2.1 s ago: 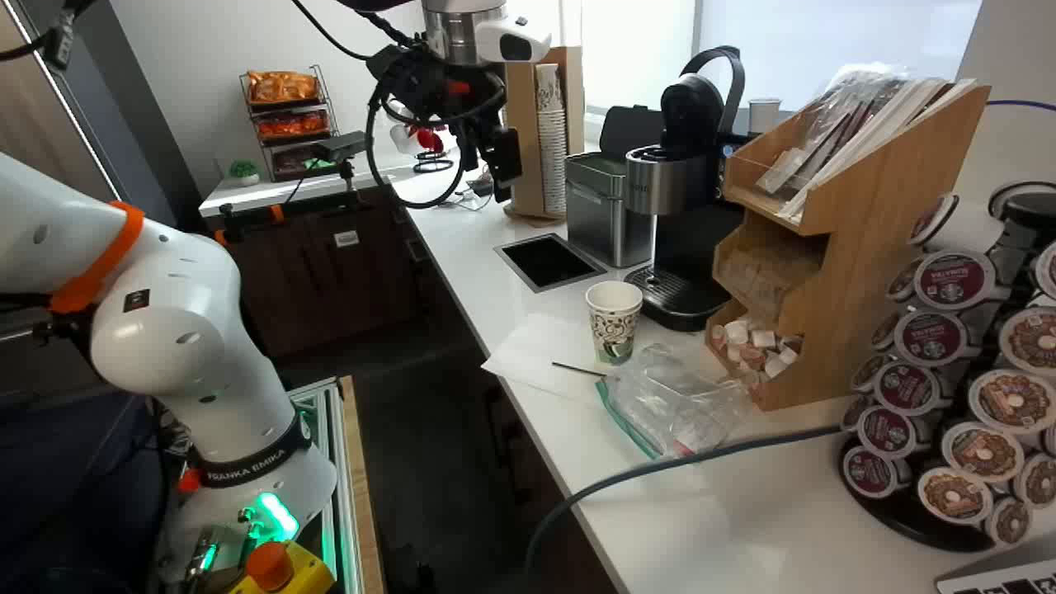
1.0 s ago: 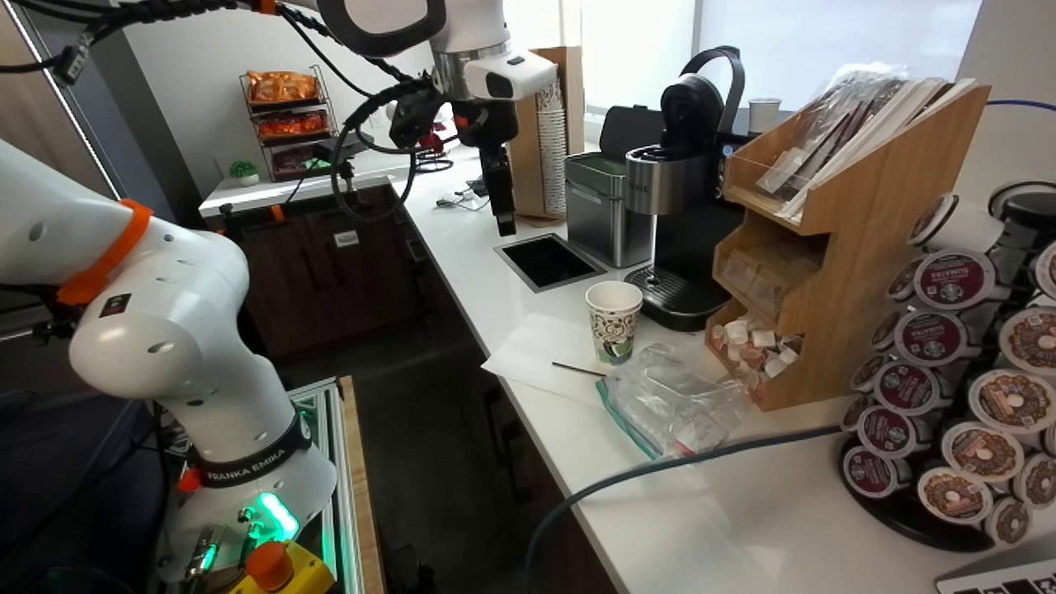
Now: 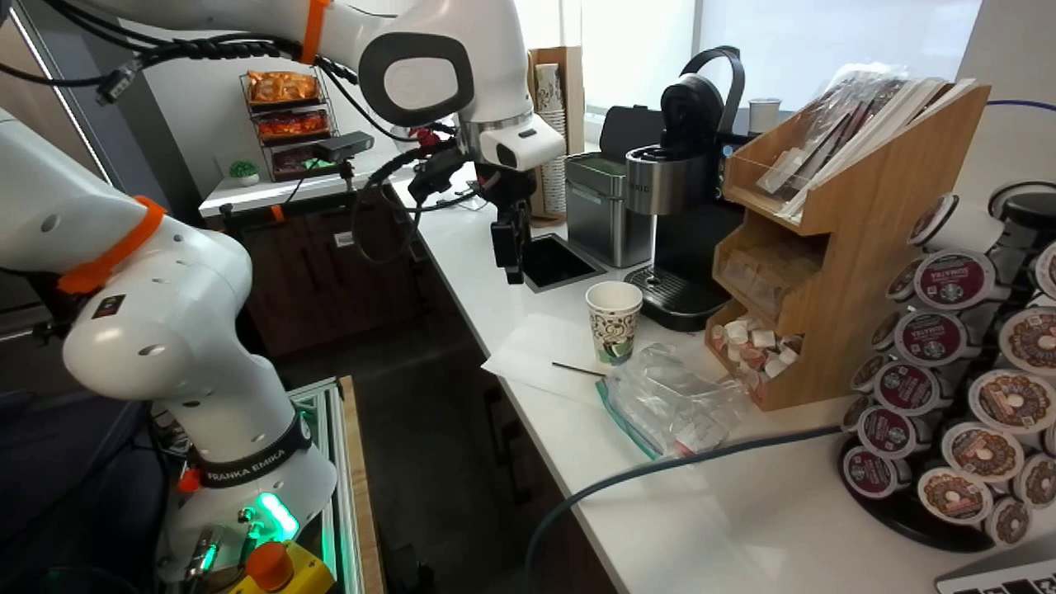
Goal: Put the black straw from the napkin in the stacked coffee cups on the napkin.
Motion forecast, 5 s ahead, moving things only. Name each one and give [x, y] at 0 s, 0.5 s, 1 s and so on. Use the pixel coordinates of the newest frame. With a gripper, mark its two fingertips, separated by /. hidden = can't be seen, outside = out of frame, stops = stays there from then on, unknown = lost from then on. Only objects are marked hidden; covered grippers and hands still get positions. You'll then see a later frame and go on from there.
gripper: [517, 283]/[525, 251] [515, 336]/[522, 303] [527, 354]/[531, 322] [544, 359]/[546, 332] [557, 366]/[558, 339] [559, 364]/[559, 350] [558, 366]/[558, 350] [559, 368]/[559, 354] [559, 368]/[559, 356] [554, 371]/[555, 357] [550, 376]/[552, 362]

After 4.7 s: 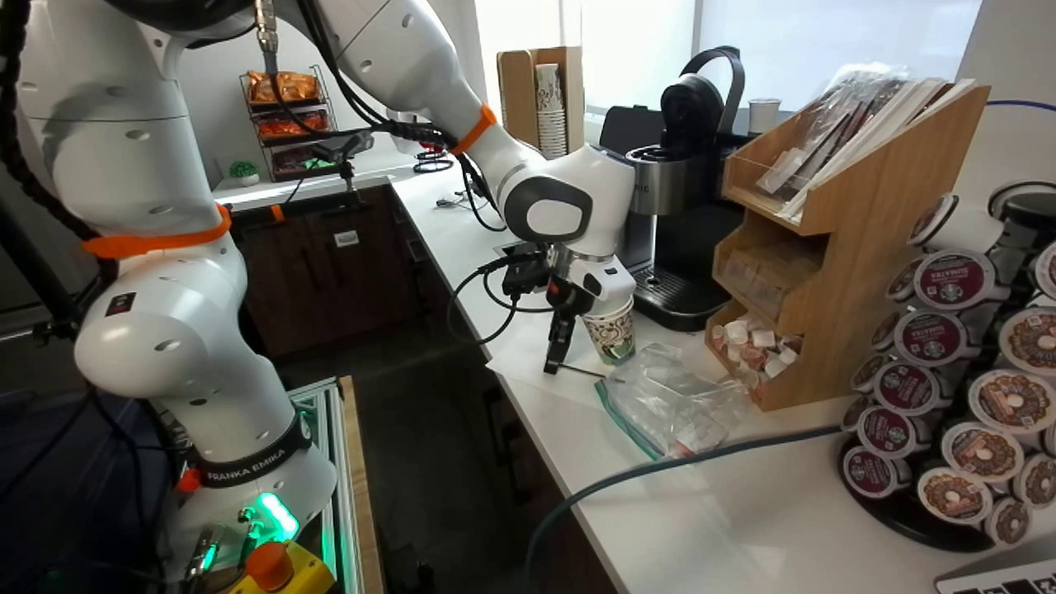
gripper: [550, 373]/[552, 359] [552, 378]/[555, 361] [563, 369]/[567, 338] [548, 369]/[555, 338] [548, 369]/[556, 339] [546, 369]/[558, 338] [563, 369]/[571, 340] [571, 373]/[578, 345] [577, 374]/[583, 348] [582, 372]/[586, 357] [581, 375]/[585, 357]

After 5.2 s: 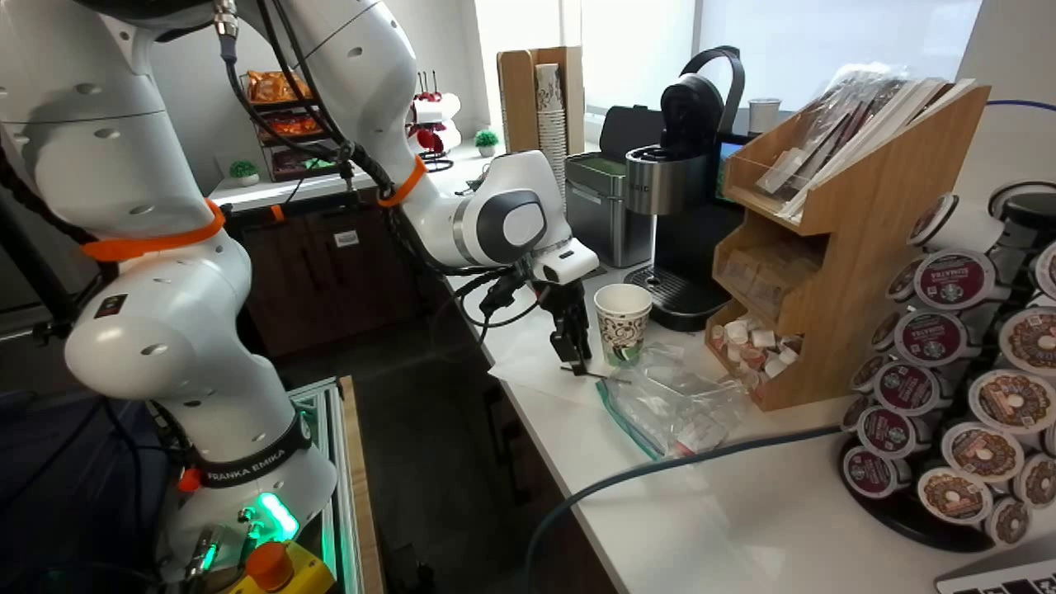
black straw: [597, 376] [599, 374] [601, 371] [602, 368] [603, 367] [605, 361] [600, 352] [587, 345] [573, 339] [566, 320] [577, 285]
gripper: [582, 373]/[585, 358] [582, 372]/[586, 359] [584, 368]/[586, 362] [585, 365]/[585, 364] [585, 365]/[586, 364] [588, 357]/[588, 356] [584, 349]/[584, 348] [567, 352]/[568, 351] [557, 343]/[558, 342] [548, 322]/[548, 322] [566, 285]/[565, 285]

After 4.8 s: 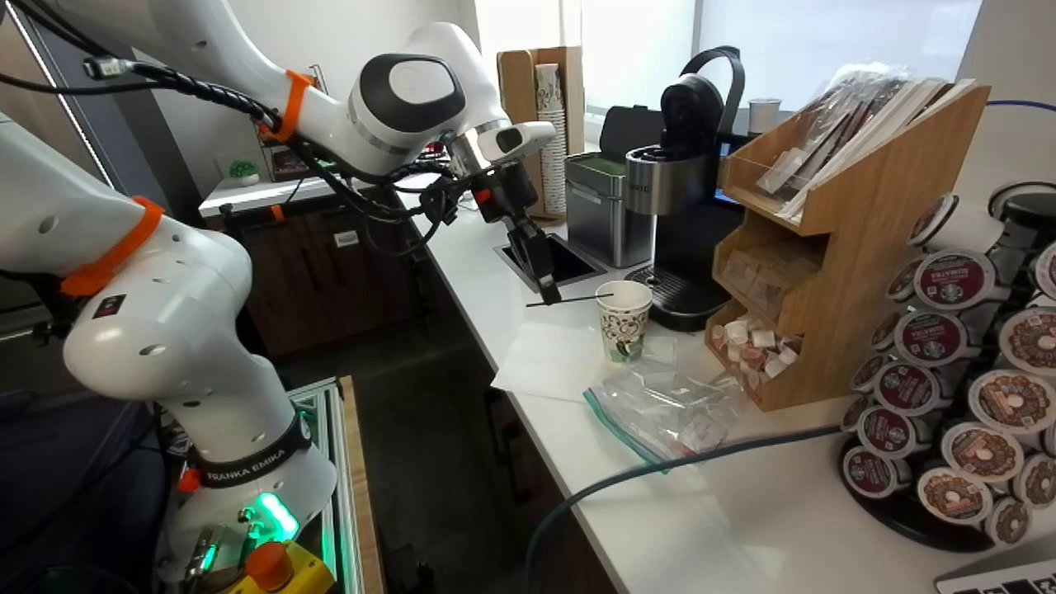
black straw: [569, 300] [588, 263] [591, 261] [590, 261] [586, 261] [593, 266] [608, 256] [618, 249] [622, 249] [618, 256] [616, 265]
gripper: [555, 303]/[554, 303] [579, 265]/[577, 266] [579, 267]/[578, 267] [577, 266]/[575, 266] [573, 265]/[571, 265] [597, 269]/[595, 270] [620, 247]/[618, 248] [636, 231]/[634, 233] [636, 227]/[634, 228] [631, 232]/[629, 233] [627, 239]/[625, 241]

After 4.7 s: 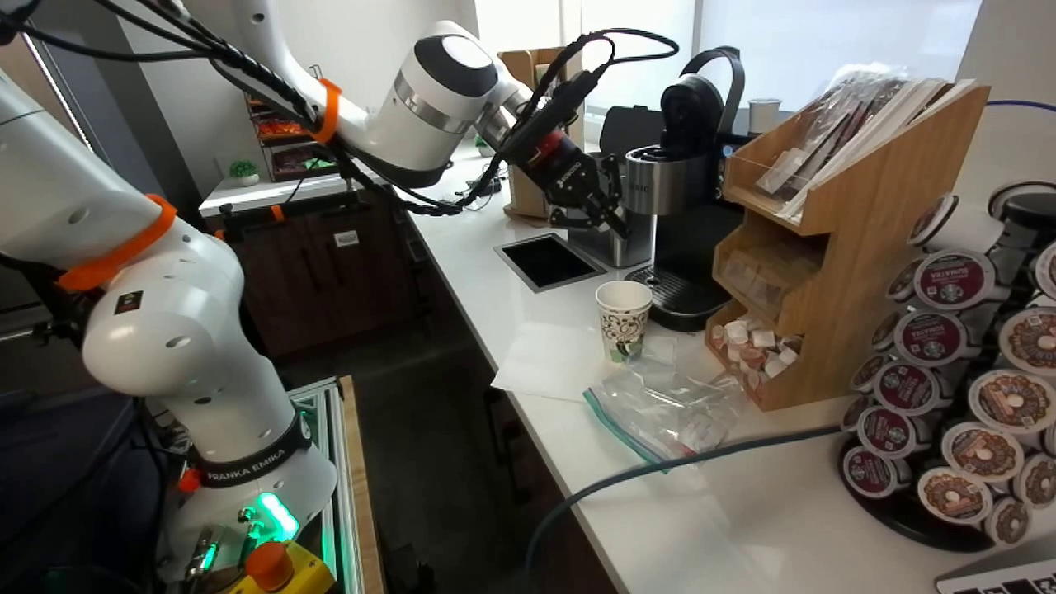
black straw: [615, 259] [616, 268] [617, 277] [617, 286] [615, 296] [616, 302] [618, 306] stops
gripper: [628, 235]/[627, 237] [626, 242]/[625, 244] [626, 256]/[625, 257] [626, 267]/[625, 269] [628, 277]/[627, 278] [630, 282]/[629, 283] [637, 274]/[623, 289] [644, 252]/[612, 286] [633, 249]/[589, 283] [602, 255]/[547, 281] [576, 259]/[522, 272]

